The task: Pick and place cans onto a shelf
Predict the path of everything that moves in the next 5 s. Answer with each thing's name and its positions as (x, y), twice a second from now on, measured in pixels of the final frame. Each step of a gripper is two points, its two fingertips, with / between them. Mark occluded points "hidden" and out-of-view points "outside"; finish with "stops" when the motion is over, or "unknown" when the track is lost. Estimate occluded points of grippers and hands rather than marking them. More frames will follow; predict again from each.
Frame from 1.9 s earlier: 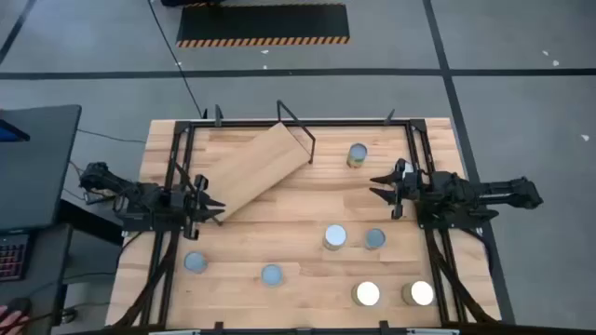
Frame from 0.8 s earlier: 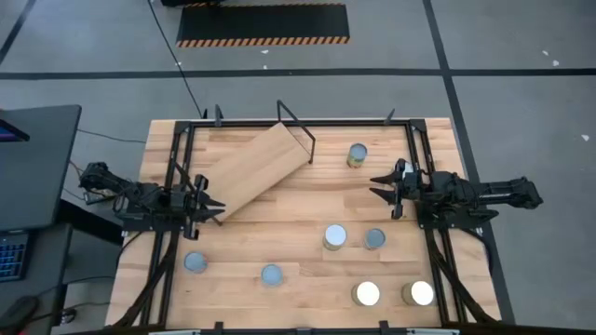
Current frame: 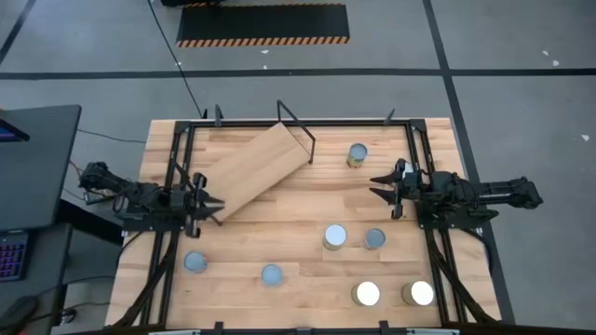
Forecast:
robot's left gripper: (226, 198)/(226, 203) (213, 169)/(213, 173) (247, 158)/(251, 165) (277, 194)/(281, 205) (274, 257)/(276, 269) (270, 261)/(279, 285) (267, 260)/(273, 285) (269, 265)/(272, 290) (274, 260)/(278, 285) (276, 263)/(281, 288) (269, 264)/(275, 289)
robot's right gripper: (369, 188)/(370, 179) (369, 188)/(370, 179) (369, 188)/(370, 179) (371, 184)/(372, 175) (377, 177)/(378, 168) stops

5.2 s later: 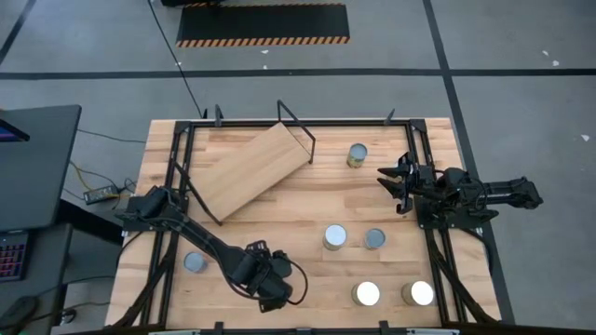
robot's left gripper: (269, 265)/(276, 289) (276, 263)/(282, 285) (274, 260)/(282, 284) (275, 258)/(285, 282) (272, 258)/(281, 280) (258, 218)/(265, 237) (228, 171)/(238, 188) (222, 182)/(231, 198) (221, 182)/(230, 200) (219, 182)/(229, 201) (235, 160)/(246, 180)
robot's right gripper: (377, 177)/(377, 169) (377, 177)/(377, 169) (377, 177)/(377, 169) (377, 177)/(377, 169) (377, 177)/(377, 169) (377, 177)/(378, 169) (381, 173)/(381, 165) (412, 145)/(410, 140) (416, 140)/(413, 135) (380, 119)/(386, 116) (363, 156)/(373, 144)

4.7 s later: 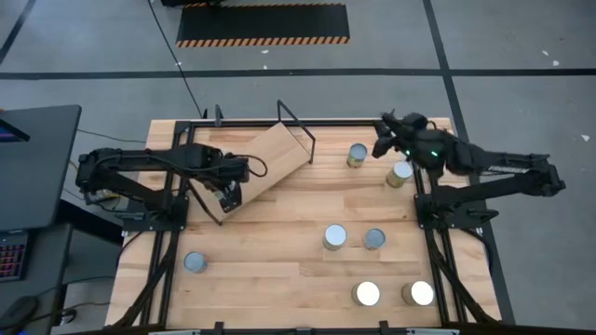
can with green and yellow label: (357, 155) (357, 155) (357, 155) (357, 155) (360, 162) (361, 167) (359, 166) (356, 162) (355, 154) (318, 160) (281, 166)
robot's left gripper: (225, 177)/(236, 196) (237, 151)/(249, 171) (237, 150)/(251, 169) (255, 138)/(271, 154) (255, 138)/(271, 155) (253, 133)/(269, 149) (253, 131)/(268, 149) (250, 132)/(265, 151) (240, 125)/(253, 144) (229, 117)/(239, 140) (232, 127)/(239, 149)
robot's right gripper: (372, 122)/(381, 118) (361, 158)/(372, 142) (357, 161)/(363, 141) (353, 163)/(357, 144) (354, 161)/(359, 143) (358, 161)/(376, 158) (352, 154)/(370, 162) (349, 156)/(363, 164) (345, 140)/(359, 143) (297, 150)/(309, 140) (262, 170)/(273, 156)

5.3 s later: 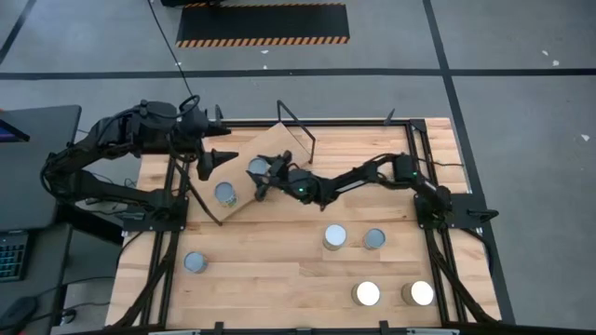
can with green and yellow label: (259, 169) (249, 175) (249, 176) (249, 176) (249, 176) (247, 175) (243, 174) (231, 175) (218, 176) (205, 177) (201, 178)
robot's left gripper: (232, 133)/(239, 154) (230, 132)/(239, 153) (228, 132)/(237, 153) (235, 162)/(235, 169) (252, 175)/(252, 175) (251, 175)/(251, 175) (244, 174)/(244, 174) (224, 168)/(224, 169) (222, 165)/(222, 166) (201, 171)/(201, 172) (193, 174)/(193, 174)
robot's right gripper: (246, 170)/(257, 156) (235, 179)/(246, 162) (239, 167)/(251, 147) (308, 145)/(318, 132) (326, 127)/(332, 120) (318, 135)/(323, 128) (315, 137)/(321, 129) stops

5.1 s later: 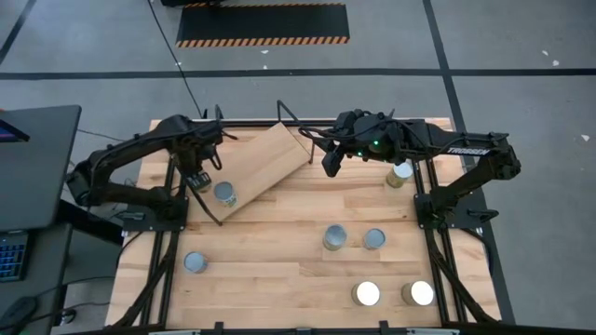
robot's left gripper: (191, 174)/(191, 174) (197, 175)/(197, 175) (205, 168)/(205, 168) (219, 163)/(219, 163) (226, 188)/(226, 189) (221, 191)/(221, 191) (218, 191)/(218, 192) (240, 180)/(241, 182) (298, 195)/(299, 208) (338, 223)/(335, 247) (349, 221)/(347, 243)
robot's right gripper: (314, 141)/(319, 133) (314, 141)/(319, 134) (313, 142)/(319, 135) (312, 145)/(317, 138) (312, 149)/(316, 142) (311, 153)/(316, 146) (311, 156)/(315, 149) (311, 158)/(315, 148) (357, 208)/(354, 187) (387, 239)/(386, 215) (388, 239)/(390, 215)

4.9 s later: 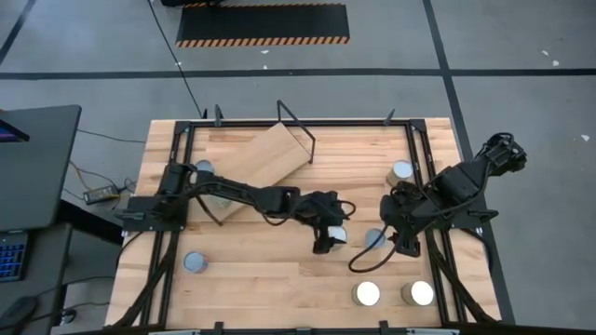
can with shiny silver lid: (335, 237) (335, 237) (335, 237) (335, 239) (334, 235) (332, 226) hidden (231, 152) (228, 154) (228, 158) (228, 159)
robot's left gripper: (348, 222)/(345, 245) (347, 223)/(345, 242) (346, 223)/(342, 248) (344, 224)/(339, 249) (342, 227)/(337, 250) (323, 194)/(326, 214) (259, 156)/(270, 172) (231, 142)/(242, 156) (227, 145)/(238, 158) (226, 142)/(238, 157) (226, 133)/(238, 147)
robot's right gripper: (389, 240)/(390, 216) (386, 236)/(388, 211) (382, 232)/(386, 208) (379, 232)/(383, 208) (376, 231)/(381, 207) (371, 222)/(377, 199) (367, 223)/(374, 201) (366, 229)/(373, 208) (363, 225)/(371, 204) (361, 229)/(368, 208) (360, 222)/(370, 202)

